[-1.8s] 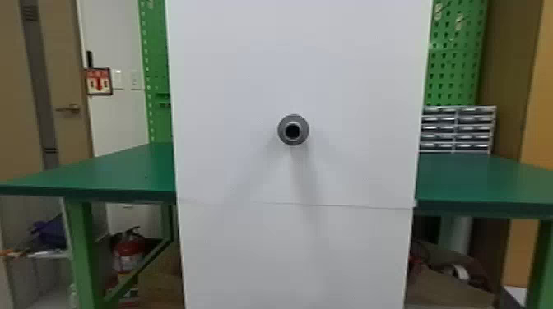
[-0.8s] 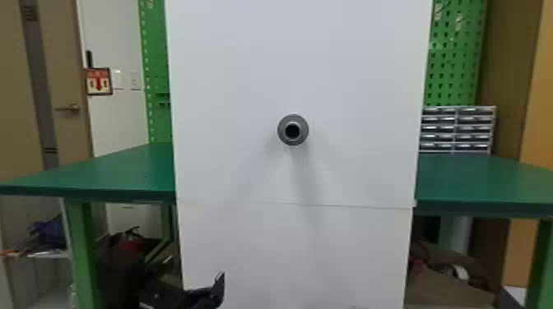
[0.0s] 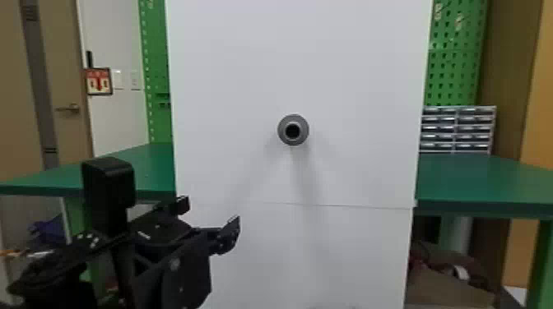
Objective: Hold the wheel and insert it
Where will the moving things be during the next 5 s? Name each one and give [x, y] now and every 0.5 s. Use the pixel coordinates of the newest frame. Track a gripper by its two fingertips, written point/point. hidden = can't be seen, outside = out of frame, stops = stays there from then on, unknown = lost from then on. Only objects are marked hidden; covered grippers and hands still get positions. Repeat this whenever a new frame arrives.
gray five-spoke wheel: hidden hidden [353, 307] [358, 307] [362, 307] [361, 296] [354, 275] [348, 254] [342, 234] [332, 212] [320, 189]
left gripper: [184, 202]/[236, 221] [176, 191]/[228, 209] [171, 195]/[223, 212] [170, 197]/[221, 214] [169, 198]/[219, 215] [168, 199]/[219, 216] [169, 199]/[221, 217] [171, 199]/[223, 217] [173, 199]/[226, 218] [175, 200]/[228, 219] [177, 201]/[230, 220]
right gripper: outside outside outside outside outside outside outside [417, 262]/[429, 267] [413, 244]/[426, 248] [403, 222]/[416, 226] [392, 199]/[406, 202]

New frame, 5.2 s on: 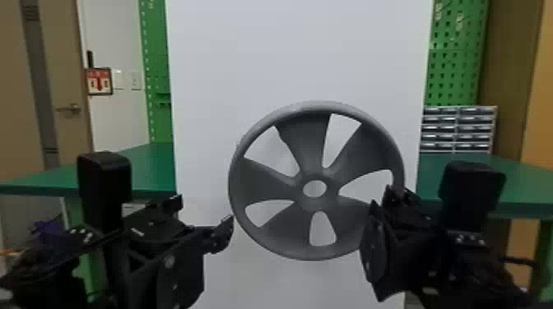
gray five-spoke wheel: [316, 180] [305, 168] [297, 158] [294, 147] [295, 138] [297, 130] [299, 123] [290, 120] [292, 121] stops
right gripper: [389, 190]/[402, 192] [378, 177]/[391, 179] [371, 166]/[384, 167] [368, 155]/[381, 157] [370, 145]/[383, 147] [371, 136]/[384, 137] [373, 128]/[386, 129] [365, 123]/[378, 124] stops

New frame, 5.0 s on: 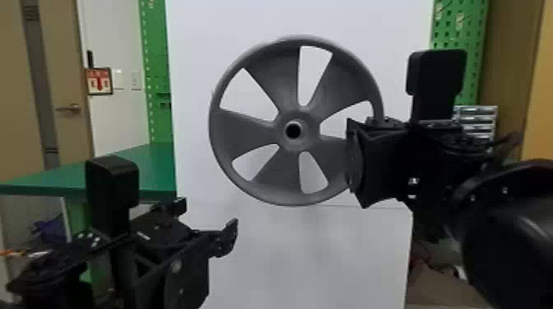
right gripper: [369, 123]/[382, 124] [371, 120]/[383, 121] [369, 121]/[381, 121] [366, 125]/[378, 126] [366, 123]/[378, 124] [361, 124]/[373, 125] [358, 126]/[370, 127] [356, 125]/[367, 126] [354, 123]/[366, 123] [353, 122]/[365, 123] [349, 120]/[360, 121]

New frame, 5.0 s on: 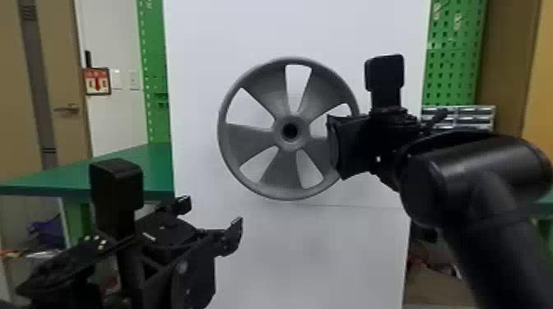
gray five-spoke wheel: [289, 128] [296, 129] [304, 134] [300, 132] [296, 130] [291, 128] [293, 128] stops
left gripper: [187, 203]/[239, 222] [186, 204]/[239, 223] [186, 204]/[239, 222] [187, 205]/[240, 223] [189, 206]/[242, 225] [191, 207]/[244, 226] [194, 208]/[247, 228] [197, 209]/[250, 230] [197, 211]/[250, 231] [201, 214]/[253, 234] [203, 215]/[255, 236]
right gripper: [349, 120]/[360, 121] [354, 124]/[365, 125] [363, 128]/[375, 129] [359, 127]/[371, 127] [355, 125]/[367, 126] [351, 124]/[363, 125] [351, 127]/[363, 128] [355, 125]/[366, 126] [351, 129]/[363, 130] [353, 133]/[365, 134] [347, 136]/[372, 138]

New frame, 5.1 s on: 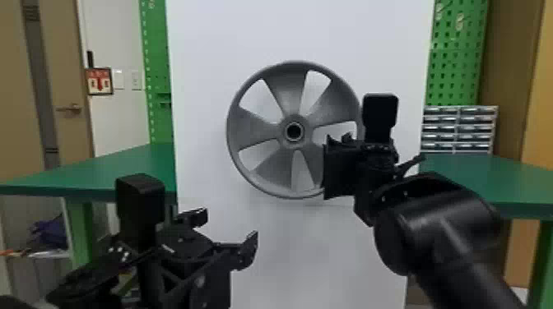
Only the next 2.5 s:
left gripper: [203, 215]/[255, 236] [200, 218]/[251, 237] [198, 218]/[250, 237] [189, 216]/[241, 236] [180, 213]/[232, 234] [175, 211]/[227, 233]
right gripper: [345, 137]/[373, 139] [325, 136]/[391, 142] [323, 135]/[398, 146] [350, 171]/[421, 176] [377, 206]/[444, 206] [393, 228]/[457, 224]

